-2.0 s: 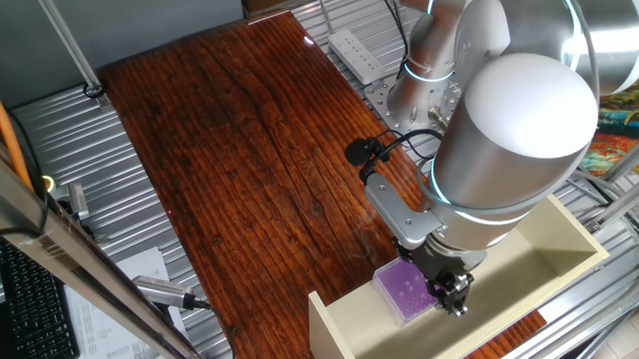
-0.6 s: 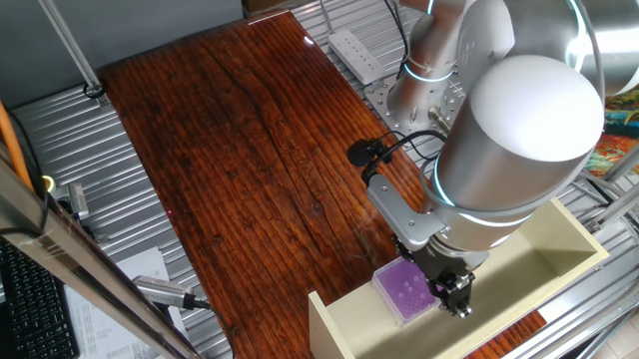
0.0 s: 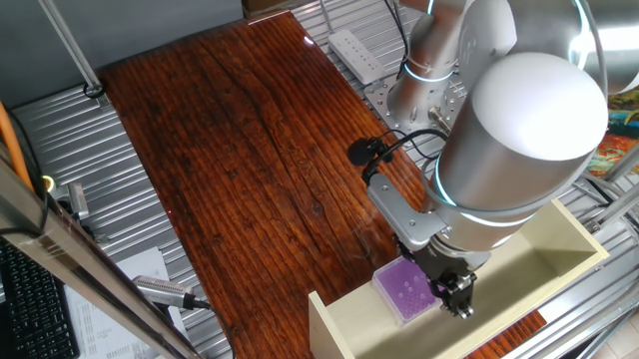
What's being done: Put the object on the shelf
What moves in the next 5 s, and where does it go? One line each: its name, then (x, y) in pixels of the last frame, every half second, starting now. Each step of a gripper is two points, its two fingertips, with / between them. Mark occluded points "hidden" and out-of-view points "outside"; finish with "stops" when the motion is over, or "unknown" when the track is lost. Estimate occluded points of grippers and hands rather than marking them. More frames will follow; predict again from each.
gripper: (443, 301)/(403, 250) (444, 299)/(405, 248) (445, 299)/(404, 247) (439, 296)/(399, 244) (428, 287)/(388, 237) (412, 271)/(372, 224) (386, 250)/(353, 212) (363, 228)/(333, 195) (345, 209)/(321, 181) (335, 192)/(323, 178) (328, 185)/(328, 185)

